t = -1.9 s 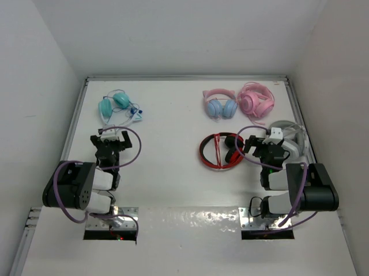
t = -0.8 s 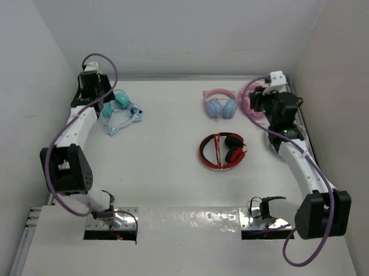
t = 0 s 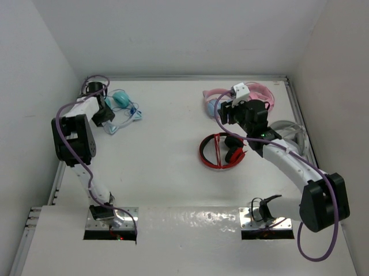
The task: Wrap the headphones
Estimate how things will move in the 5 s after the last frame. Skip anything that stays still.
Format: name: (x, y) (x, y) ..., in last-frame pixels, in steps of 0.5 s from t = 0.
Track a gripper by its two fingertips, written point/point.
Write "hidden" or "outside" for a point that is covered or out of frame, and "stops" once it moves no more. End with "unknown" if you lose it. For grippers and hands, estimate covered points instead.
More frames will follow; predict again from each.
teal cat-ear headphones with blue cable: (119, 110) (122, 110) (130, 93) (151, 70) (166, 75) (171, 84) (173, 94) (173, 98) (173, 99) (167, 99) (170, 95)
robot's left gripper: (103, 126)/(110, 122) (107, 123)/(109, 122) (112, 82)/(114, 83) (133, 48)/(135, 50) (155, 57)/(157, 60) (164, 70)/(165, 72) (164, 76)/(165, 78) (165, 78)/(166, 80) (166, 81)/(167, 83) (156, 70)/(170, 85) (137, 83)/(151, 92)
robot's right gripper: (218, 110)/(230, 104) (217, 110)/(228, 105) (213, 101)/(224, 94) (196, 79)/(209, 70) (181, 63)/(194, 51) (178, 79)/(189, 59) (177, 86)/(185, 68) (181, 101)/(189, 80) (179, 94)/(184, 82) (181, 91)/(188, 81) (183, 88)/(190, 79)

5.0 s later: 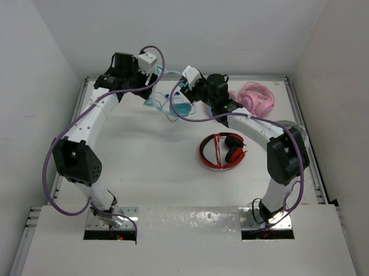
teal cat-ear headphones with blue cable: (170, 94) (168, 96) (165, 92) (157, 69) (156, 48) (157, 44) (148, 53) (153, 75) (181, 95) (185, 98) (180, 86)
robot's left gripper: (138, 83)/(151, 92) (145, 81)/(156, 88) (152, 88)/(153, 88) (136, 72)/(138, 72) (134, 48)/(136, 48) (134, 45)/(136, 45) (126, 51)/(128, 51) (134, 62)/(136, 63) (171, 78)/(172, 80) (177, 82)/(178, 83) (164, 62)/(165, 64)
robot's right gripper: (183, 89)/(190, 79) (181, 91)/(188, 82) (179, 91)/(186, 81) (196, 52)/(214, 37) (186, 84)/(196, 75) (172, 93)/(182, 85) (182, 96)/(183, 96) (194, 81)/(194, 80) (203, 49)/(204, 48) (215, 54)/(216, 53) (222, 53)/(223, 52)

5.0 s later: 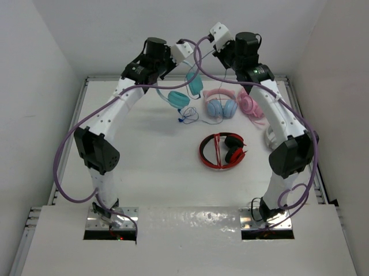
teal cat-ear headphones with blue cable: (179, 85) (187, 79) (185, 57) (171, 41) (157, 25) (133, 27) (106, 31) (121, 46) (142, 68) (167, 92) (173, 88)
robot's left gripper: (165, 63)/(167, 65) (172, 60)/(174, 61) (165, 44)/(167, 45) (142, 23)/(145, 23) (132, 23)/(135, 23) (116, 31)/(118, 30) (79, 42)/(81, 41) (103, 48)/(105, 48) (119, 59)/(121, 60) (154, 77)/(155, 78) (164, 78)/(165, 80)
robot's right gripper: (223, 52)/(223, 51) (215, 61)/(217, 60) (176, 72)/(179, 69) (178, 92)/(182, 90) (184, 109)/(185, 109) (174, 118)/(175, 118) (166, 141)/(166, 140) (163, 110)/(163, 109) (167, 80)/(167, 79) (200, 41)/(200, 40) (212, 35)/(213, 35)

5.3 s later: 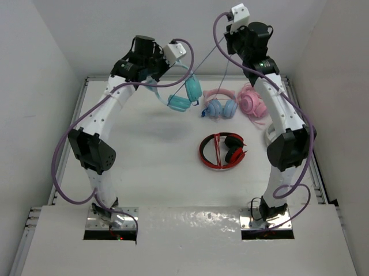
teal cat-ear headphones with blue cable: (178, 86) (184, 82) (171, 46) (162, 31) (140, 22) (112, 17) (112, 37) (139, 72) (152, 74) (138, 49) (118, 32)
robot's left gripper: (166, 69)/(167, 71) (172, 61)/(174, 63) (148, 15)/(150, 16) (131, 19)/(134, 20) (115, 20)/(118, 20) (89, 22)/(91, 21) (77, 35)/(79, 34) (114, 58)/(116, 59) (140, 68)/(142, 70) (116, 56)/(118, 55) (100, 39)/(102, 38)
robot's right gripper: (227, 36)/(228, 36) (215, 43)/(216, 42) (179, 85)/(179, 84) (194, 92)/(194, 92) (175, 94)/(175, 94) (156, 125)/(157, 125) (151, 132)/(151, 131) (163, 79)/(164, 78) (173, 59)/(174, 58) (175, 90)/(175, 90) (165, 117)/(165, 116)

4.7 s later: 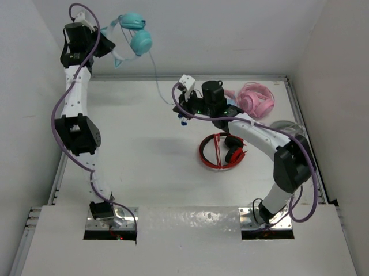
teal cat-ear headphones with blue cable: (129, 37) (115, 33) (119, 42) (160, 78) (177, 88) (178, 82) (176, 66) (176, 59) (174, 54) (163, 42) (141, 30)
robot's left gripper: (112, 45)/(113, 44) (94, 39)/(96, 38) (91, 42)/(93, 41) (150, 70)/(152, 71) (168, 74)/(170, 75) (174, 74)/(175, 76) (166, 51)/(168, 52) (163, 46)/(165, 47) (161, 43)/(163, 44) (144, 33)/(146, 33) (122, 35)/(123, 34)
robot's right gripper: (173, 109)/(173, 109) (159, 125)/(159, 124) (155, 118)/(155, 117) (175, 59)/(176, 58) (215, 45)/(216, 44) (222, 40)/(223, 40) (206, 77)/(207, 77) (177, 106)/(179, 104) (181, 116)/(183, 115) (183, 118)/(184, 117) (156, 134)/(157, 132)

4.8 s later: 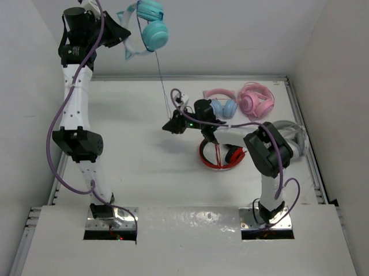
teal cat-ear headphones with blue cable: (145, 28) (132, 34) (131, 52) (135, 53) (158, 76) (172, 87) (176, 84) stops
robot's left gripper: (127, 33)/(129, 32) (109, 40)/(111, 39) (106, 50)/(108, 50) (111, 46)/(113, 46) (144, 65)/(146, 67) (164, 73)/(166, 74) (169, 65)/(170, 66) (169, 67)/(170, 69) (167, 68)/(169, 69) (166, 71)/(167, 73) (167, 72)/(168, 73)
robot's right gripper: (164, 127)/(165, 126) (142, 130)/(143, 128) (148, 129)/(148, 126) (151, 128)/(151, 126) (183, 64)/(184, 62) (193, 50)/(195, 48) (206, 65)/(208, 64) (198, 80)/(202, 77) (202, 87)/(209, 83) (204, 85)/(213, 75) (198, 90)/(205, 83)

